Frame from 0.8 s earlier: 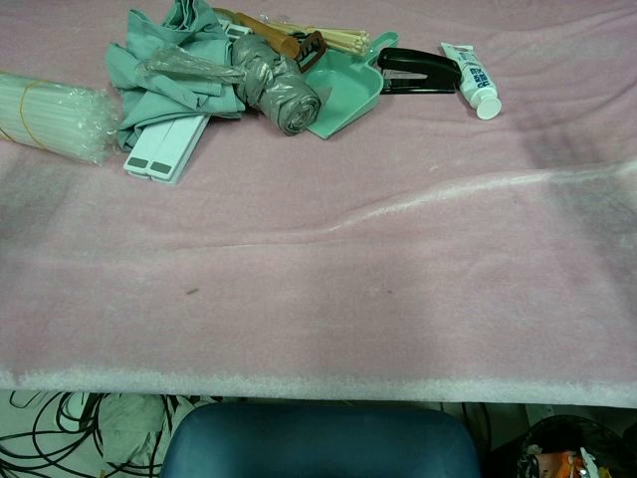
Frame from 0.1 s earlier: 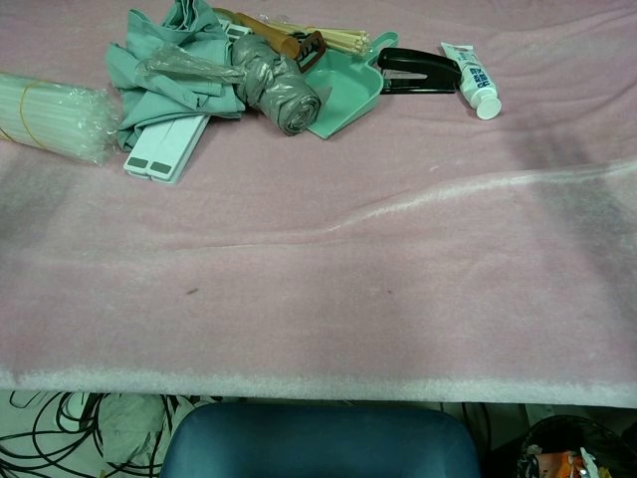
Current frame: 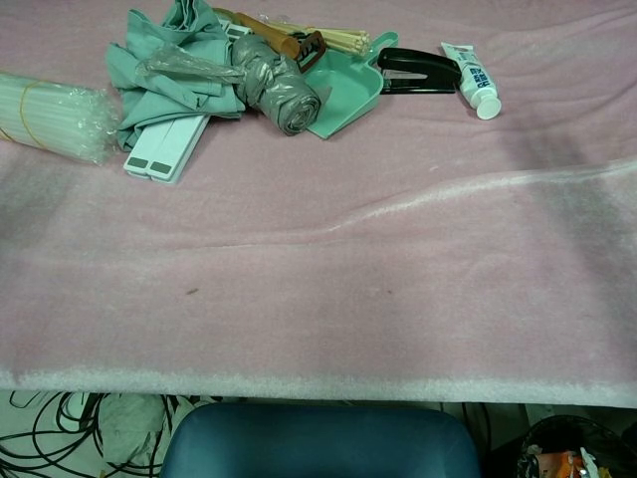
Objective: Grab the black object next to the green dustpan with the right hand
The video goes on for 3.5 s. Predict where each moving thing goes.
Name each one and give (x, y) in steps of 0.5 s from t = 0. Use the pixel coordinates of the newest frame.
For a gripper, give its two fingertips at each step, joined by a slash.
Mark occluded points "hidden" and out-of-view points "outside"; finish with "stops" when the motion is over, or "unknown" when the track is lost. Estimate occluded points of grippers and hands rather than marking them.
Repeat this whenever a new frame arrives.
black stapler: (419, 71) (419, 71) (419, 71) (419, 72) (391, 62) hidden hidden hidden
green dustpan: (337, 86) (337, 86) (337, 86) (336, 87) (306, 83) (278, 31) (258, 56) (249, 93)
roll of gray plastic bags: (273, 85) (273, 85) (273, 85) (272, 85) (247, 86) (233, 99) (241, 110) (246, 112)
crumpled green cloth: (173, 70) (173, 70) (173, 70) (173, 70) (164, 67) (157, 66) stops
white folding stand: (187, 106) (187, 106) (187, 106) (187, 106) (178, 106) (170, 106) stops
wooden rolling pin: (267, 34) (267, 34) (267, 34) (267, 34) (255, 33) hidden (254, 33) (254, 33)
bundle of bamboo skewers: (318, 37) (318, 37) (318, 37) (319, 37) (299, 32) (276, 32) (279, 39) (285, 43)
brown slotted plastic tool: (307, 53) (307, 53) (307, 53) (306, 54) (282, 54) (268, 59) hidden hidden
light gray plastic device: hidden hidden hidden hidden hidden (300, 86) (307, 94) (312, 100)
black robot gripper: outside (506, 16)/(518, 0) (444, 55)/(446, 4) (392, 87)/(387, 22) (364, 78)/(359, 39) outside outside outside

